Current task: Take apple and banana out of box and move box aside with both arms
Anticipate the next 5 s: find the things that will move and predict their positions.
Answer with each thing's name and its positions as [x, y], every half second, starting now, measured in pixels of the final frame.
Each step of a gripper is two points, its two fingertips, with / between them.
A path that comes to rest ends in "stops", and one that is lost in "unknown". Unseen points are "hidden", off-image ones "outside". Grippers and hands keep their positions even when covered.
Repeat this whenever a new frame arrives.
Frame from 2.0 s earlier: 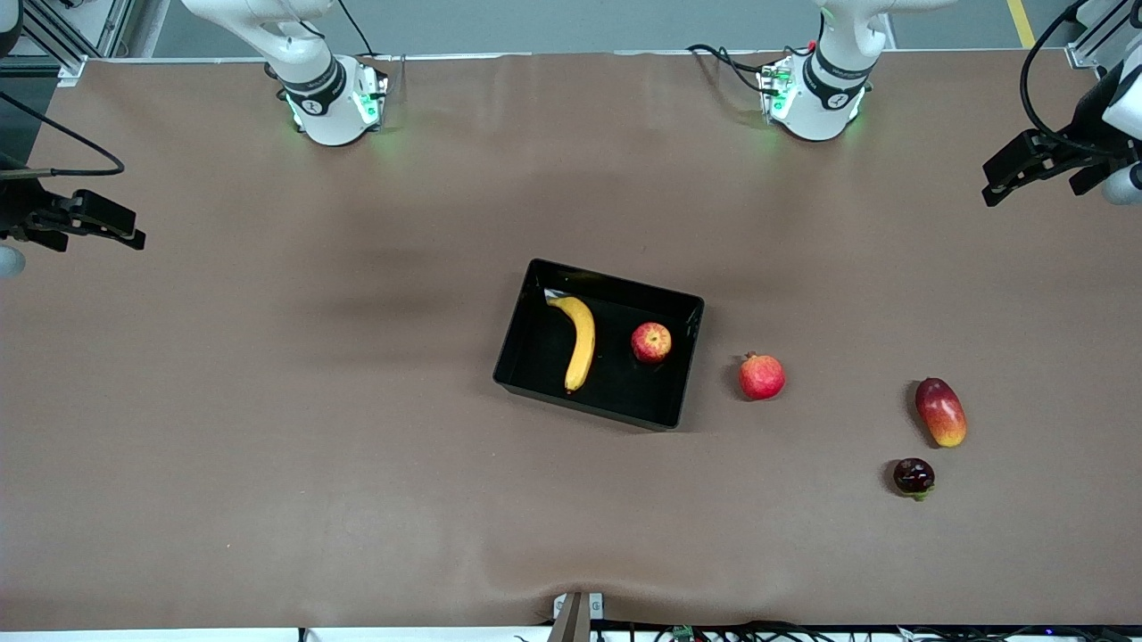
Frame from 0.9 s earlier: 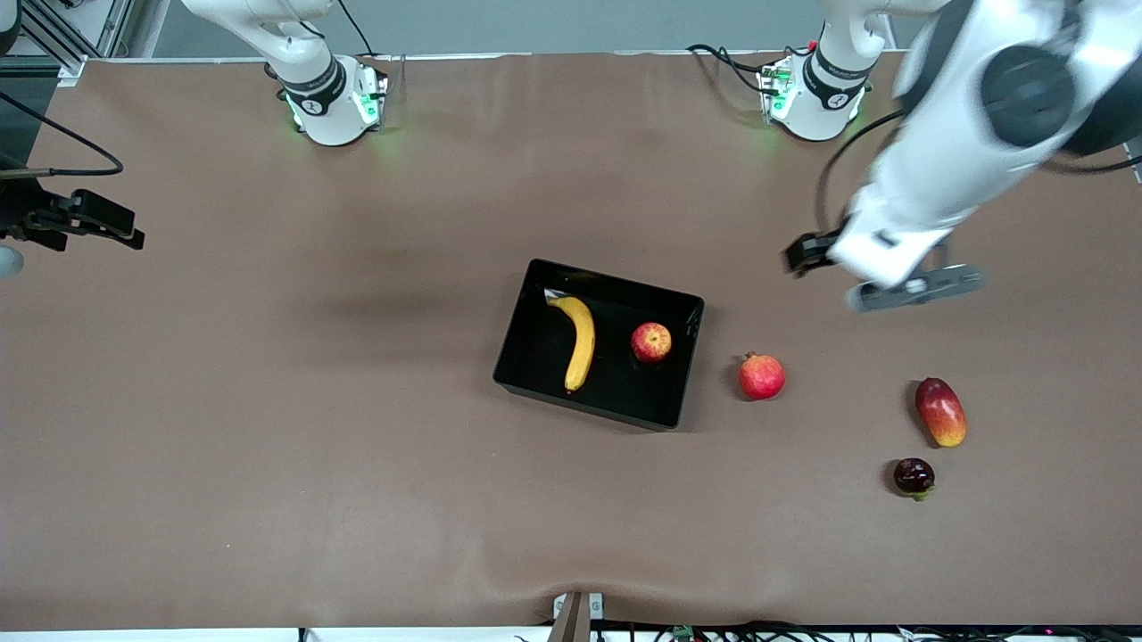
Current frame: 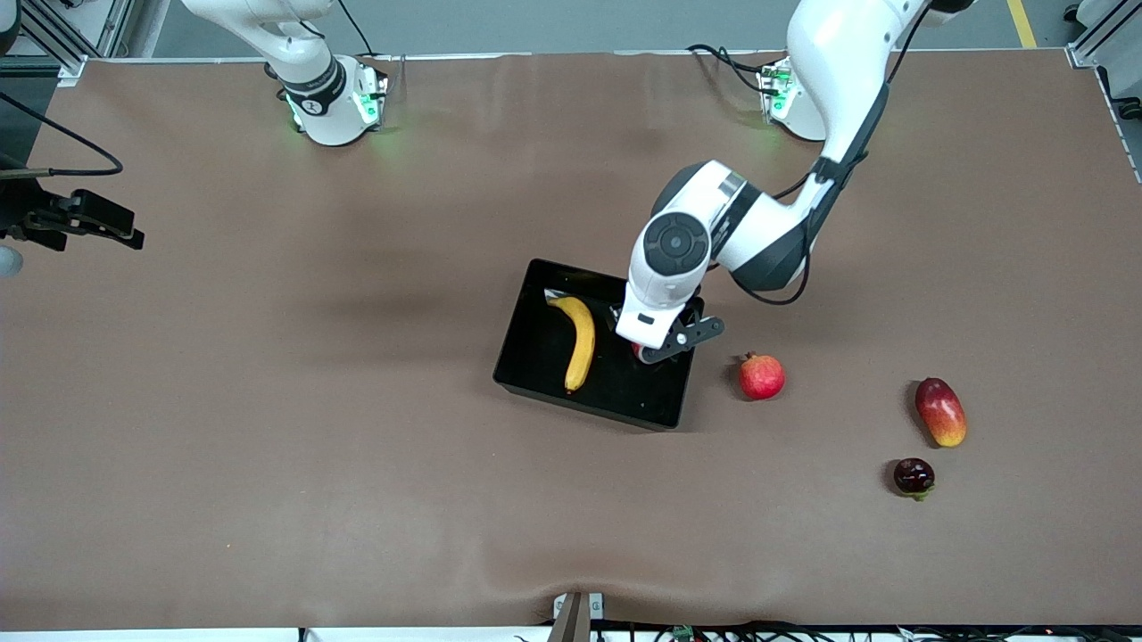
red apple: [651, 341] hidden hidden [658, 351] [777, 351] [864, 384] [871, 408] [858, 422] [846, 436] stops
robot's left gripper: [625, 322]/[672, 302] [622, 341]/[666, 321] [629, 350]/[670, 331] [634, 356]/[668, 340] [753, 347]/[795, 329] [869, 387]/[907, 371] [837, 428]/[871, 413] [825, 443]/[862, 432] [802, 423]/[854, 412] [655, 354]/[709, 358] [578, 334]/[627, 339]

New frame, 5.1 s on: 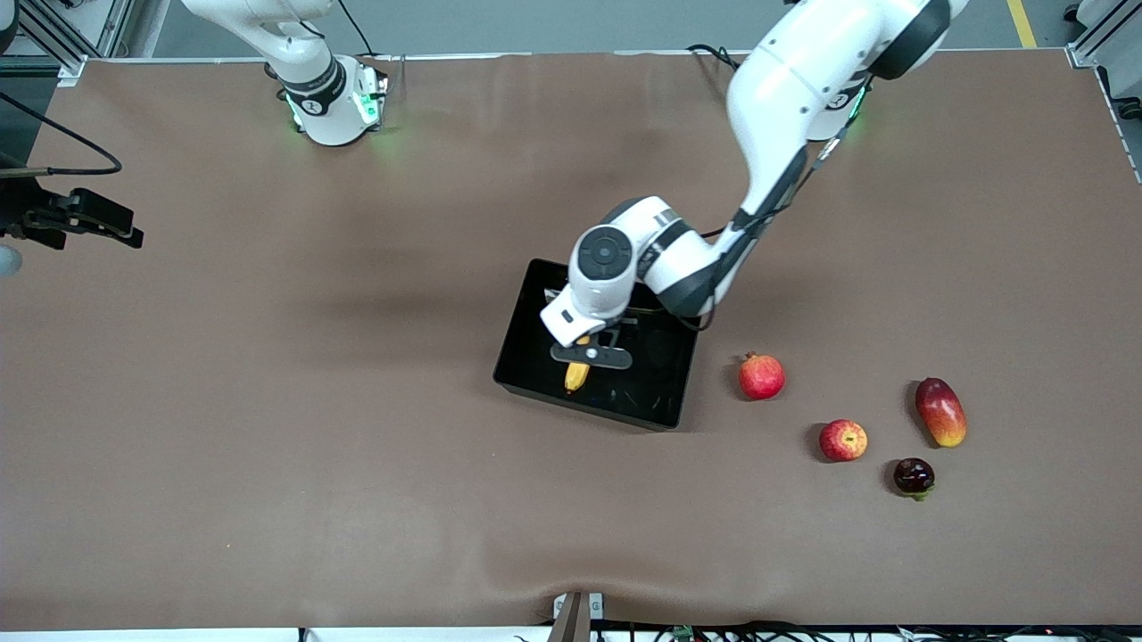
yellow banana: [578, 341] [577, 341] [582, 342] [682, 341] [833, 350] [879, 359] [875, 364] stops
black rectangular box: [600, 344] [600, 344] [600, 344] [600, 344] [600, 344] [600, 344] [600, 344] [600, 344] [599, 343] [594, 335] [565, 336]
robot's left gripper: [569, 331]/[616, 337] [556, 333]/[593, 340] [566, 339]/[585, 342] [681, 337]/[706, 336] [838, 350]/[862, 346] [876, 359]/[894, 352] [863, 365]/[879, 358] [867, 377]/[901, 363] [950, 363]/[1008, 339] [988, 304]/[1060, 280] [978, 240]/[1059, 221]
robot's right gripper: [66, 242]/[138, 241] [67, 242]/[138, 241] [67, 242]/[138, 241] [81, 238]/[152, 235] [200, 281]/[261, 271] [318, 358]/[369, 351] [422, 338]/[474, 337] [482, 333]/[532, 339] [491, 344]/[524, 349] [506, 351]/[509, 351] [472, 353]/[475, 353]

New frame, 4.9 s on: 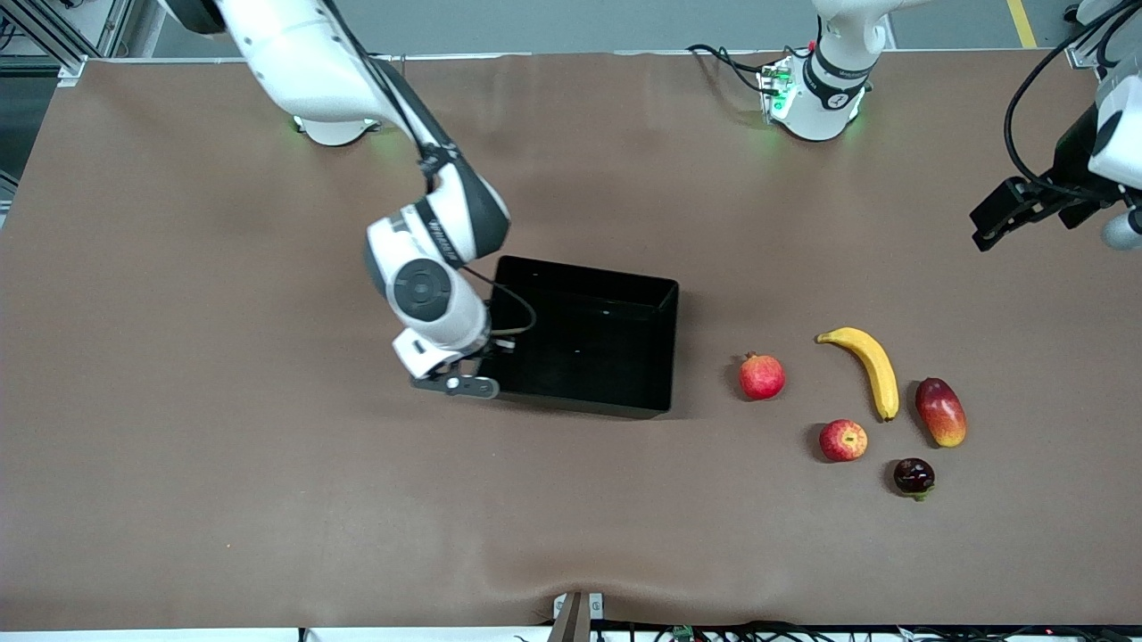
black rectangular box: [580, 335] [475, 339] [328, 348] [261, 367] [253, 379] stops
robot's left gripper: [981, 244]/[1060, 223] [985, 220]/[1066, 207] [1001, 203]/[1082, 191] [999, 195]/[1080, 184] [991, 199]/[1070, 188] [994, 196]/[1073, 185] [991, 191]/[1068, 181] [996, 191]/[1073, 181] [980, 202]/[1056, 193] [971, 196]/[1047, 189] [972, 196]/[1049, 189]
robot's right gripper: [484, 352]/[486, 352] [373, 361]/[375, 361] [224, 373]/[226, 373] [159, 392]/[162, 392] [152, 404]/[169, 405] [130, 419]/[180, 416] [174, 406]/[227, 409] [188, 377]/[242, 381] [137, 300]/[199, 304] [96, 230]/[165, 232] [85, 217]/[155, 220]

